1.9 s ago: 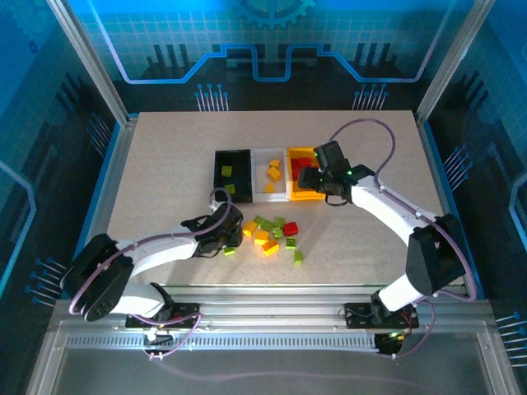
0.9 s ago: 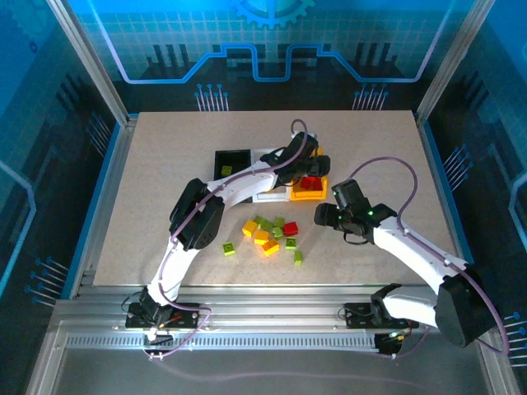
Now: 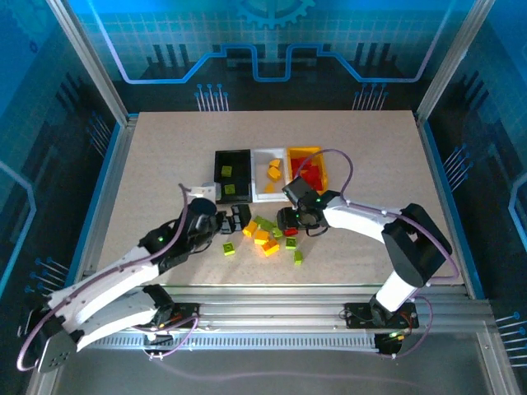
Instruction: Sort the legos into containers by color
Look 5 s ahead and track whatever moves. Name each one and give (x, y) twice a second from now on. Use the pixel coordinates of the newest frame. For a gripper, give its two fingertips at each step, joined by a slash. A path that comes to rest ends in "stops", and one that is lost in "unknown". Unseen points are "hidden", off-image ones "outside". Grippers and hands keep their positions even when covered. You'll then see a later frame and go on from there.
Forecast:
red lego brick: (291, 230) (292, 235) (292, 235) (293, 235) hidden (314, 171) hidden (314, 171) (314, 171) (314, 171) hidden
robot's left gripper: (219, 209)/(246, 207) (207, 221)/(235, 217) (203, 224)/(231, 220) (199, 227)/(226, 221) (199, 227)/(226, 221) (199, 229)/(226, 222) (199, 229)/(226, 222) (196, 233)/(223, 225) (195, 233)/(222, 226) (192, 236)/(219, 227) (191, 237)/(217, 229)
robot's right gripper: (283, 222)/(300, 221) (284, 224)/(294, 224) (284, 222)/(303, 220) (288, 237)/(302, 233) (302, 199)/(311, 199) (302, 163)/(312, 164) (296, 184)/(318, 185) (292, 264)/(313, 257) (293, 252)/(299, 250) (233, 182)/(239, 181) (226, 173)/(243, 169)

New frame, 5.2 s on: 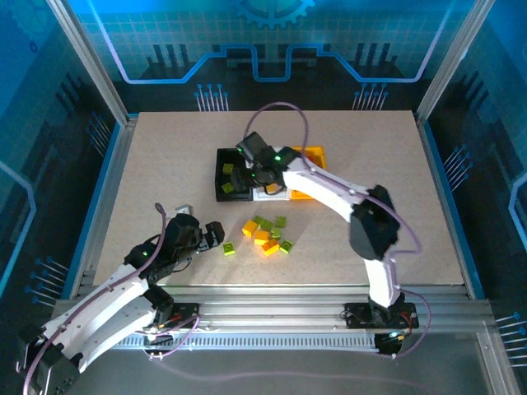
small green lego brick: (281, 222) hidden hidden (286, 221) (263, 193) hidden (240, 170) stops
small green lego brick: (229, 249) (229, 249) (229, 249) (229, 249) (229, 249) (229, 249) (229, 249) (227, 250) hidden (232, 179) (231, 179)
robot's left gripper: (191, 237)/(217, 229) (191, 238)/(218, 229) (192, 238)/(218, 229) (192, 238)/(218, 229) (191, 238)/(218, 229) (194, 240)/(220, 232) (211, 245)/(235, 242) (221, 245)/(231, 244) (222, 205)/(231, 203) (224, 168)/(237, 164) (214, 156)/(242, 147)
robot's right gripper: (239, 181)/(257, 177) (283, 226)/(304, 224) (274, 214)/(293, 218) (291, 220)/(298, 222) (261, 184)/(269, 183) (223, 168)/(239, 165) (239, 168)/(259, 165) (263, 184)/(283, 182) (279, 201)/(299, 200) (278, 221)/(297, 218) (242, 229)/(259, 219)

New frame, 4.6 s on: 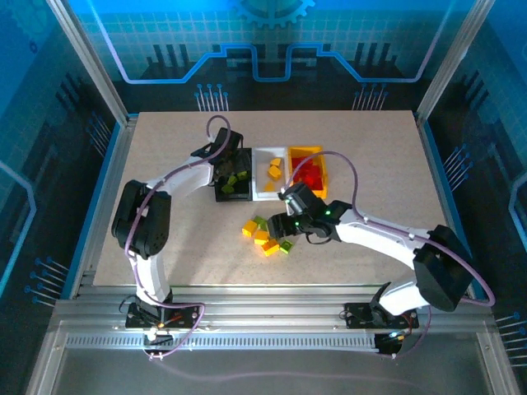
yellow lego brick: (249, 228) hidden hidden hidden (266, 174) stops
yellow lego brick: (261, 237) (261, 237) (261, 237) (261, 237) (261, 237) hidden hidden hidden hidden (278, 180) (278, 180)
robot's left gripper: (221, 168)/(242, 162) (205, 164)/(232, 155) (187, 217)/(213, 206) (190, 220)/(215, 209) (217, 233)/(244, 230) (246, 233)/(271, 237) (255, 234)/(269, 238) (253, 227)/(265, 229) (264, 166)/(275, 165) (261, 168)/(288, 166) (226, 197)/(253, 193)
robot's right gripper: (272, 226)/(291, 221) (238, 228)/(255, 217) (243, 234)/(254, 225) (253, 201)/(263, 196) (259, 162)/(276, 160) (269, 165)/(290, 163) (278, 173)/(299, 173) (286, 177)/(308, 177) (300, 205)/(321, 205) (285, 225)/(306, 223) (266, 226)/(285, 226)

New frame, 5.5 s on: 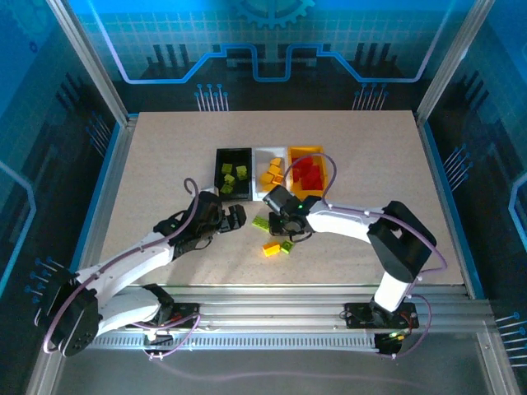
small green lego brick: (287, 247) (287, 247) (287, 247) (287, 247) hidden hidden (293, 262) (290, 257) (268, 228) (247, 200) (234, 183)
robot's left gripper: (213, 219)/(240, 213) (203, 233)/(229, 225) (203, 234)/(229, 225) (203, 235)/(229, 226) (205, 237)/(231, 229) (205, 238)/(231, 230) (209, 238)/(235, 230) (208, 237)/(234, 229) (204, 236)/(230, 228) (203, 237)/(230, 229) (245, 215)/(272, 219)
robot's right gripper: (275, 227)/(282, 227) (235, 170)/(241, 169) (224, 169)/(242, 165) (268, 212)/(289, 206) (287, 246)/(308, 238) (281, 247)/(298, 239) (284, 262)/(303, 253) (287, 253)/(295, 249) (228, 176)/(236, 173) (219, 170)/(238, 165) (267, 172)/(288, 170)

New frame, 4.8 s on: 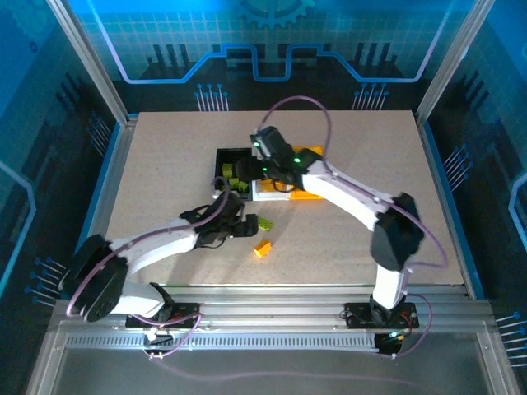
long green lego brick: (263, 224) hidden hidden hidden hidden (237, 183) stops
yellow lego brick: (262, 249) (262, 249) (262, 249) (262, 249) hidden hidden hidden hidden (271, 171) stops
robot's left gripper: (224, 225)/(252, 224) (248, 219)/(272, 225) (255, 220)/(270, 225) (235, 185)/(253, 184) (222, 172)/(248, 167) (211, 183)/(238, 175) (195, 206)/(221, 195) (190, 206)/(217, 196) (174, 195)/(203, 187) (154, 191)/(184, 185) (165, 188)/(193, 185)
robot's right gripper: (243, 169)/(264, 165) (288, 185)/(310, 185) (295, 183)/(317, 184) (296, 192)/(318, 192) (273, 229)/(295, 223) (255, 255)/(276, 244) (259, 251)/(269, 245) (262, 171)/(274, 169) (256, 163)/(278, 160) (290, 168)/(320, 166) (354, 185)/(385, 189)

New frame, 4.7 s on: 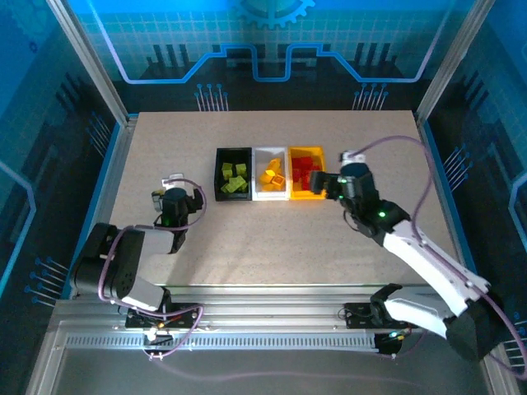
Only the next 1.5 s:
robot's right gripper: (317, 173)/(348, 175) (359, 190)/(389, 193) (345, 191)/(372, 189) (344, 187)/(372, 186)

